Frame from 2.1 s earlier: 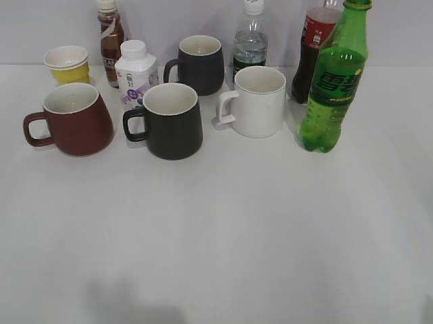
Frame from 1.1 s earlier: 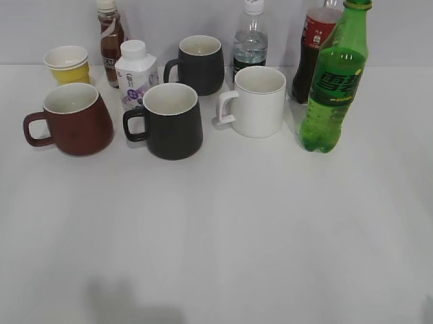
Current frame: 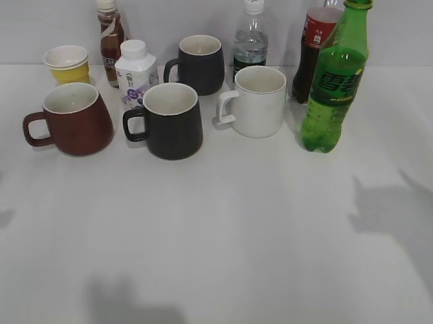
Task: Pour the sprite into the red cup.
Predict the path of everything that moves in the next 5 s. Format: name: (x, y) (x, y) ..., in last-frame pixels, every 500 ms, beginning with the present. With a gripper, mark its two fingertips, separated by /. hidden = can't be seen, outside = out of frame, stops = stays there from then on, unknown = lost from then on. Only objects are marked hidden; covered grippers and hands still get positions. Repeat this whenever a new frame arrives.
red mug: (75, 119) (75, 119) (75, 119) (75, 119) (81, 115) (72, 100) (72, 93) (93, 99) (125, 136) (163, 165) (182, 177)
green Sprite bottle: (336, 80) (336, 80) (336, 80) (336, 80) (336, 80) (336, 80) (336, 79) (337, 79) (339, 76) (342, 67) (318, 53)
robot's left gripper: outside outside/(4, 136) (14, 138)/(29, 139) (21, 129)/(37, 130) (43, 112)/(54, 112) (47, 103)/(50, 104) (40, 86)/(44, 88) (64, 70)/(69, 72) (101, 99)/(104, 102) (142, 124)/(145, 126) (164, 150)/(167, 153)
robot's right gripper: outside outside outside outside outside outside (348, 97)/(390, 84) (315, 108)/(351, 99) (303, 104)/(335, 97) (310, 97)/(333, 94) (292, 53)/(315, 34)

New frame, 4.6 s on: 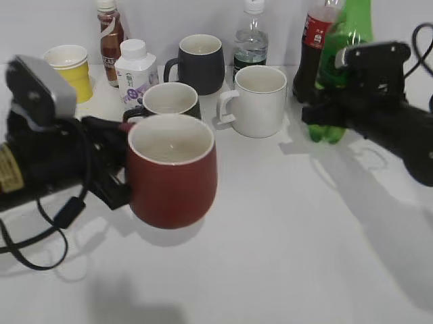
red mug: (170, 171) (185, 178) (200, 185) (207, 189) (208, 190) (208, 191) (209, 194) (210, 197) (210, 204) stops
green Sprite bottle: (343, 65) (312, 50) (282, 36) (267, 47) (267, 70) (269, 78) (270, 81) stops
robot's left gripper: (149, 131)/(152, 134) (168, 145)/(171, 147) (192, 132)/(195, 135) (196, 142)/(198, 146) (197, 142)/(199, 145) (201, 145)/(203, 149) (201, 144)/(204, 148) (203, 144)/(205, 148) (206, 151)/(208, 156) stops
robot's right gripper: (310, 93)/(334, 88) (286, 55)/(308, 34) (265, 54)/(279, 23) (267, 70)/(273, 38) (268, 74)/(269, 41) (269, 73)/(267, 42) stops

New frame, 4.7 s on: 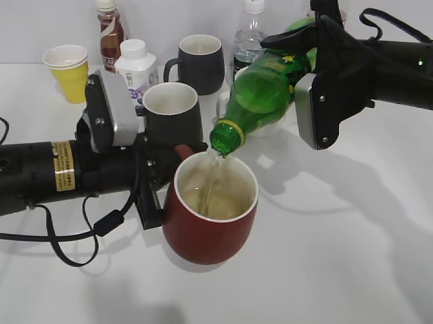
red mug: (210, 206) (210, 206) (210, 207) (210, 197) (189, 148) (140, 88) (67, 65) (60, 89) (72, 108) (77, 111) (84, 112)
green Sprite bottle: (269, 83) (269, 83) (269, 82) (268, 76) (281, 43) (310, 7) (346, 20) (358, 48) (360, 54) (360, 52) (353, 58)
robot's left gripper: (206, 152)/(208, 156) (206, 152)/(208, 156) (206, 152)/(208, 156) (205, 151)/(207, 154) (189, 112)/(191, 115) (111, 55)/(114, 57) (29, 50)/(33, 51) (30, 87)/(33, 87) (40, 99)/(43, 100) (47, 102)/(51, 103) (49, 103)/(67, 107)
robot's right gripper: (271, 72)/(266, 43) (271, 72)/(265, 43) (271, 72)/(265, 43) (270, 72)/(266, 42) (264, 71)/(273, 40) (287, 2)/outside (318, 26)/(344, 23) (331, 73)/(356, 70) (330, 75)/(355, 71) (330, 74)/(355, 71) (323, 74)/(348, 69)

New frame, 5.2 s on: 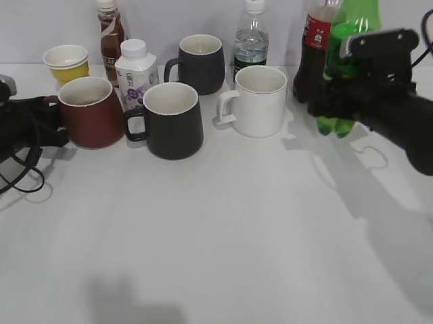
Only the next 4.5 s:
green Sprite bottle: (348, 63) (347, 67) (343, 74) stops
robot's left gripper: (47, 103)/(65, 108) (20, 115)/(41, 118) (9, 134)/(30, 134) outside outside stops
robot's right gripper: (319, 85)/(343, 80) (316, 89)/(340, 86) (310, 107)/(348, 101) (325, 135)/(364, 131) (383, 221)/(426, 212) outside outside stops

